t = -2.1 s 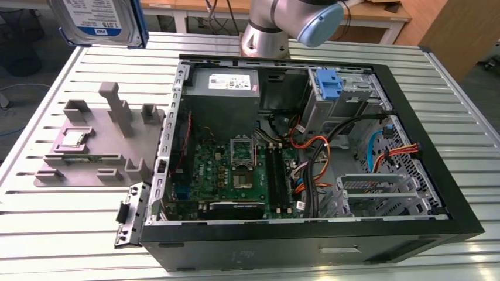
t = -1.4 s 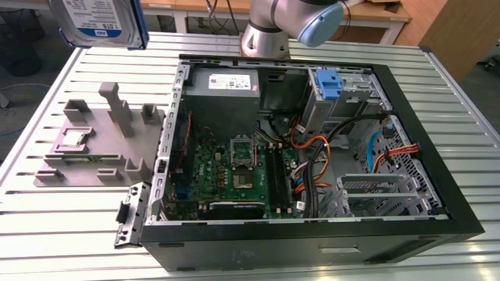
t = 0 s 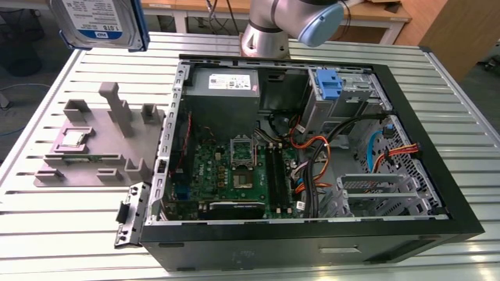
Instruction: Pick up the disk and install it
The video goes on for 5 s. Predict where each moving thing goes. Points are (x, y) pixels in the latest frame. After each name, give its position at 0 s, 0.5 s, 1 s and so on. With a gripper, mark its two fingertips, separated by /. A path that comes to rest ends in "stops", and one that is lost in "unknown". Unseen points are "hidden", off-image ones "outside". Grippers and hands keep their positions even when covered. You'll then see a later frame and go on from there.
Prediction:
hard disk in blue caddy: (98, 15) (101, 15) (104, 15) (106, 15) (109, 15) (112, 16) (112, 16) (114, 16) (117, 16) (120, 16) (121, 16)

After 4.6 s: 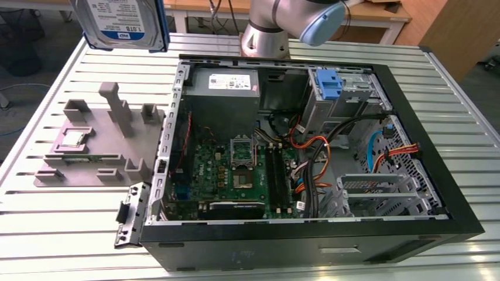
hard disk in blue caddy: (120, 16) (121, 16) (122, 16) (124, 17) (127, 18) (130, 18) (131, 19) (131, 22) (135, 24) (143, 26) (151, 28)

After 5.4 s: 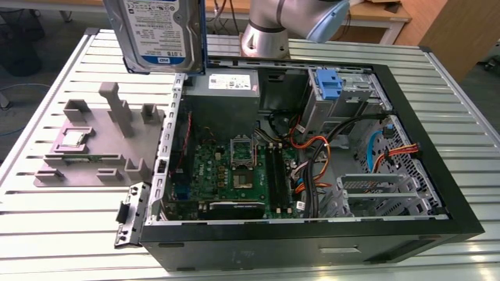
hard disk in blue caddy: (158, 29) (162, 32) (166, 35) (177, 37) (198, 40) (213, 41) (221, 45) (227, 50) (243, 54) (259, 56) (268, 57)
gripper: outside outside/(112, 4) outside/(118, 10) outside/(136, 13) (160, 2)/(157, 15) (179, 3)/(176, 17) (188, 7)/(185, 21) (191, 15)/(189, 30) (208, 19)/(207, 34) (227, 22)/(228, 37) (239, 24)/(240, 39)

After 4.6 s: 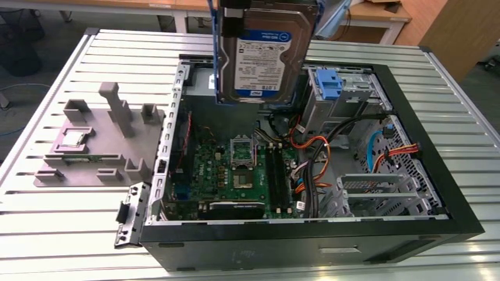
hard disk in blue caddy: (262, 56) (270, 57) (274, 58) (275, 58) (275, 59) (277, 61) (283, 67) (288, 71) (292, 74) (296, 76) (299, 78)
gripper: (231, 23)/(231, 37) (240, 25)/(241, 39) (242, 25)/(243, 39) (242, 25)/(243, 39) (242, 25)/(243, 40) (243, 30)/(244, 45) (245, 36)/(246, 51) (256, 38)/(258, 54) (264, 40)/(266, 56) (265, 43)/(268, 59) (266, 47)/(269, 63)

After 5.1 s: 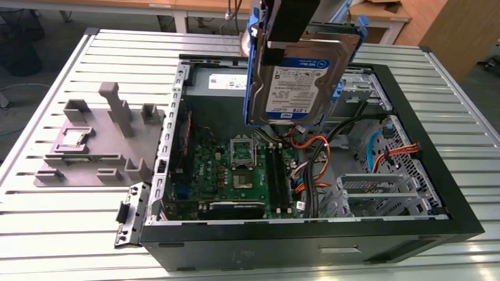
hard disk in blue caddy: (300, 79) (304, 81) (307, 83) (309, 88) (311, 93) (317, 94) (322, 97) (325, 99) (329, 102) (333, 105) (336, 106)
gripper: (266, 47)/(269, 63) (270, 49)/(273, 65) (274, 51)/(276, 67) (275, 55)/(278, 72) (276, 61)/(279, 78) (282, 63)/(285, 81) (291, 65)/(295, 83) (297, 67)/(302, 84) (299, 69)/(303, 87) (300, 73)/(305, 91) (304, 76)/(309, 94)

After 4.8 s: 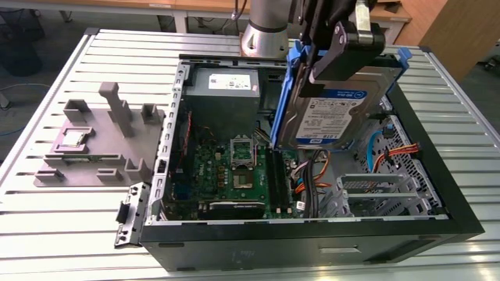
hard disk in blue caddy: (335, 106) (336, 107) (338, 107) (339, 108) (341, 110) (349, 113) (358, 115) (369, 119) (378, 125) (389, 129) (401, 133)
gripper: (302, 75)/(306, 94) (306, 76)/(310, 95) (306, 76)/(311, 95) (306, 77)/(311, 95) (307, 79)/(312, 98) (313, 82)/(318, 101) (326, 84)/(332, 102) (335, 87)/(342, 106) (344, 94)/(352, 113) (358, 99)/(366, 118) (371, 102)/(379, 122)

